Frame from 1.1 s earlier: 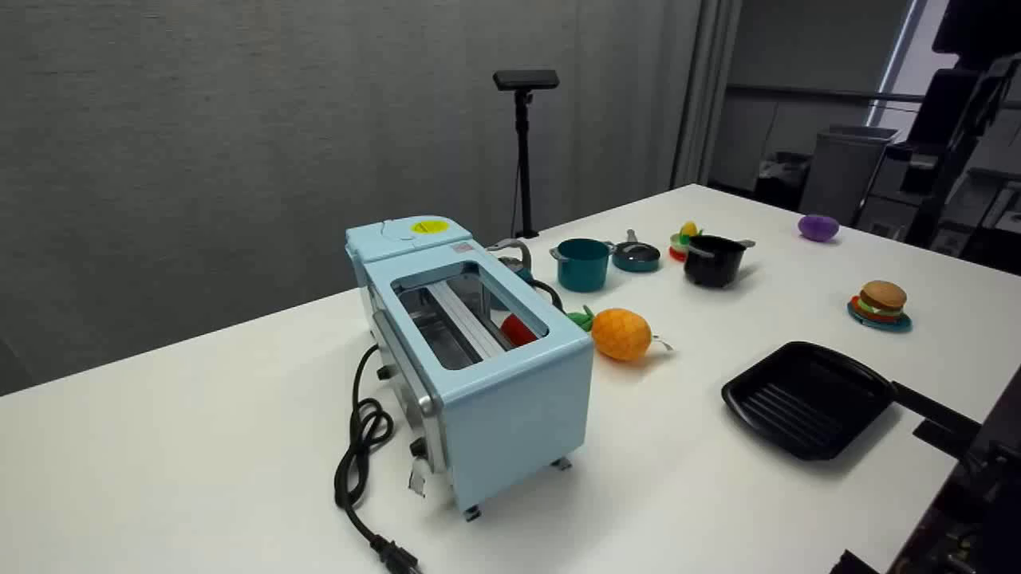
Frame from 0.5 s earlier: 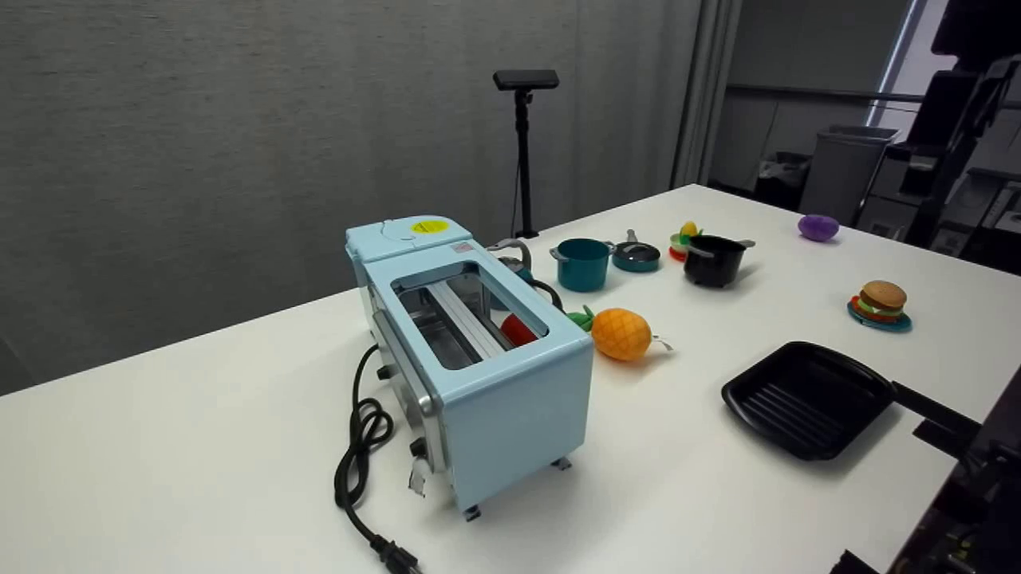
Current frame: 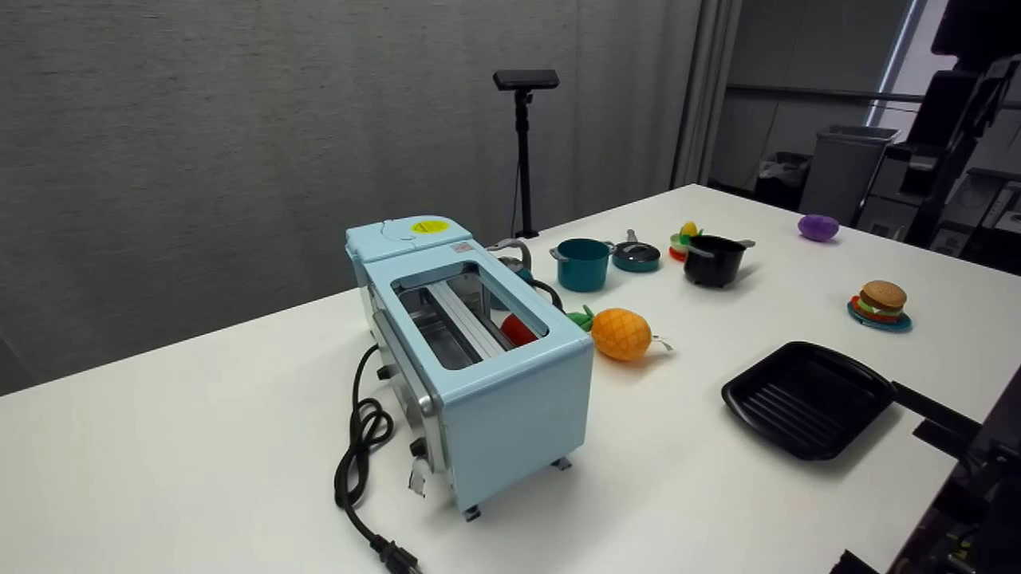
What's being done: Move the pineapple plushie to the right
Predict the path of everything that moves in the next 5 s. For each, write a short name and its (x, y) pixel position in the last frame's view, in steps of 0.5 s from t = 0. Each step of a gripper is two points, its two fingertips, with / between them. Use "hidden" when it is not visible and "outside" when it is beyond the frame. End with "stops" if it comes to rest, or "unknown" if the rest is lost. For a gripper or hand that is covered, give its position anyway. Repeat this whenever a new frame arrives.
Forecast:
gripper: (945, 176)/(916, 194) (945, 176)/(916, 194) (945, 177)/(915, 195) (918, 178)/(888, 196) (858, 188)/(826, 207) (802, 221)/(770, 243) (739, 250)/(709, 272) (711, 265)/(681, 287) (711, 266)/(682, 288) (688, 264)/(661, 288) (641, 292)/(615, 318)

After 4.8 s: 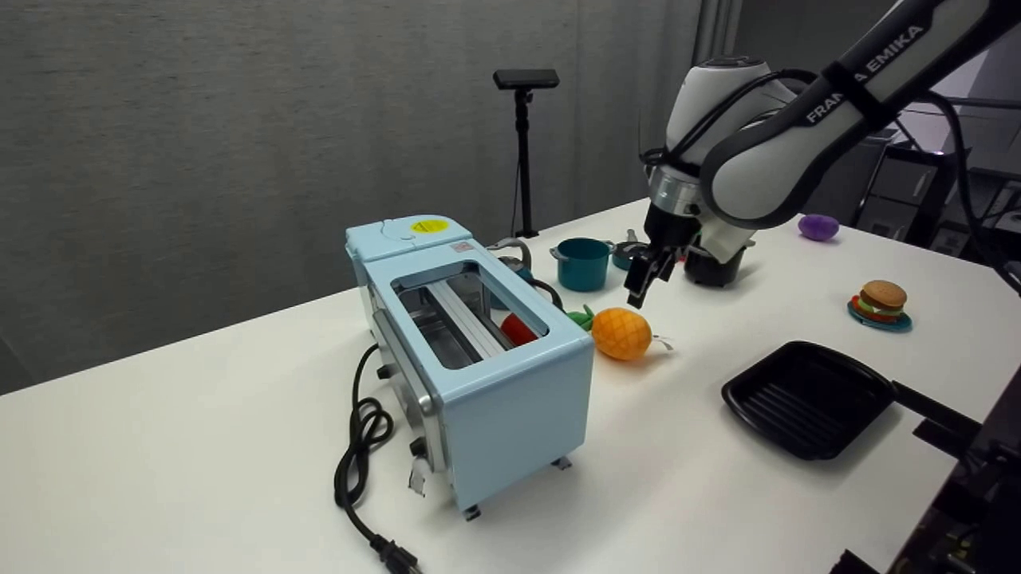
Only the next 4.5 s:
orange pineapple plushie: (614, 332) (613, 335) (613, 333) (613, 332) (613, 332) (614, 333) (611, 319) (628, 277) (675, 258) (689, 274)
gripper: (662, 279)/(636, 304) (615, 318)/(588, 345) (603, 312)/(574, 340) (613, 300)/(584, 329) (628, 305)/(600, 337) (628, 317)/(612, 337) (619, 315)/(613, 320) (638, 273)/(632, 275) (693, 247)/(686, 247) (702, 271)/(696, 272)

